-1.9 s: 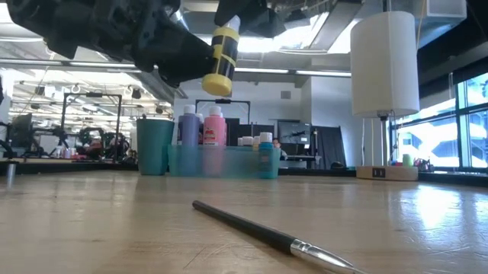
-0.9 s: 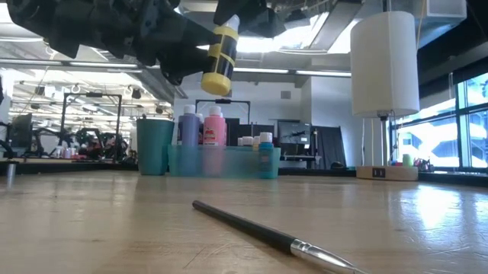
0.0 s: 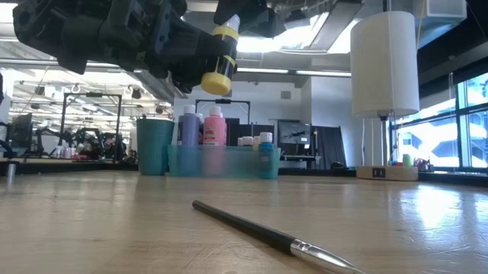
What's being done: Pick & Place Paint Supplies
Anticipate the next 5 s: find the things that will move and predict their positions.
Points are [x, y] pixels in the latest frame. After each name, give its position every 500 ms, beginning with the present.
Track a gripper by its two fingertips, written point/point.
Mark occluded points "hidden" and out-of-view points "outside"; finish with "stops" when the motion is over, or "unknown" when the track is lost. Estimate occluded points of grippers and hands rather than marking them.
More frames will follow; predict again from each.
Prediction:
yellow paint bottle with black stripes: [222, 56] [222, 56] [221, 56] [221, 55] [218, 42] [213, 22] [207, 2] hidden hidden hidden hidden
robot's left gripper: [235, 65]/[229, 48] [234, 65]/[230, 55] [233, 66]/[230, 59] [233, 64]/[231, 56] [230, 39]/[226, 29] outside outside outside outside outside outside
robot's right gripper: [220, 23]/[224, 36] [220, 23]/[224, 36] [213, 18]/[220, 37] outside outside outside outside outside outside outside outside

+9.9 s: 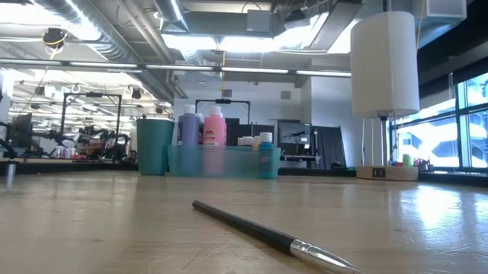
yellow paint bottle with black stripes: hidden hidden hidden [203, 2] [220, 33] [230, 87] [230, 103] [230, 119] [226, 130] [225, 137] [225, 140]
robot's left gripper: outside outside outside outside [216, 17]/[216, 14] [228, 74]/[228, 72] [222, 100]/[223, 98] [229, 107]/[229, 105] [228, 120]/[228, 119] [224, 130]/[224, 129] [229, 129]/[229, 128]
robot's right gripper: outside outside outside [260, 1]/[277, 18] [281, 6]/[293, 24] [295, 6]/[305, 21] outside/[332, 4] stops

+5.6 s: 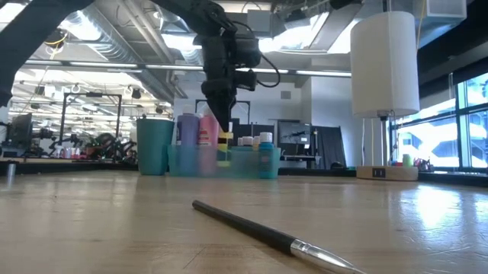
yellow paint bottle with black stripes: [226, 145] [225, 145] [227, 144] [231, 143] [231, 151] [230, 155] stops
robot's left gripper: [226, 131]/[225, 130] [227, 131]/[225, 130] [228, 130]/[226, 129] [233, 129]/[232, 128] [233, 136]/[231, 135] [230, 144]/[229, 143] [229, 146]/[227, 144] stops

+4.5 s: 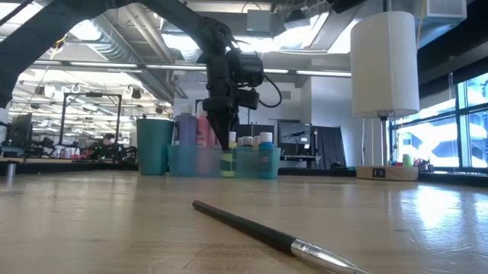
robot's left gripper: [227, 148]/[224, 147] [227, 147]/[225, 147] [232, 136]/[229, 135] [233, 115]/[230, 114] [225, 79]/[228, 71] [227, 37]/[227, 14] outside outside [325, 6]/outside [323, 34]/[269, 7] [323, 58]/[268, 39]
robot's right gripper: [329, 0]/[336, 10] [329, 0]/[336, 11] [329, 0]/[337, 11] [330, 0]/[338, 11] [331, 1]/[338, 12] outside/[363, 21] outside/[422, 15] outside/[452, 4] outside/[443, 18] outside outside

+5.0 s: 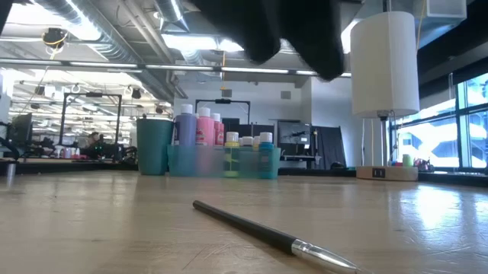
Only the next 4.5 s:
robot's left gripper: [323, 58]/[268, 39] [255, 68]/[205, 42] outside outside outside outside outside outside outside outside
robot's right gripper: outside outside outside outside outside/[354, 28] [351, 37]/[351, 104] [399, 37]/[378, 123] [428, 239]/[390, 243] [370, 259]/[369, 248] [350, 260]/[353, 257]

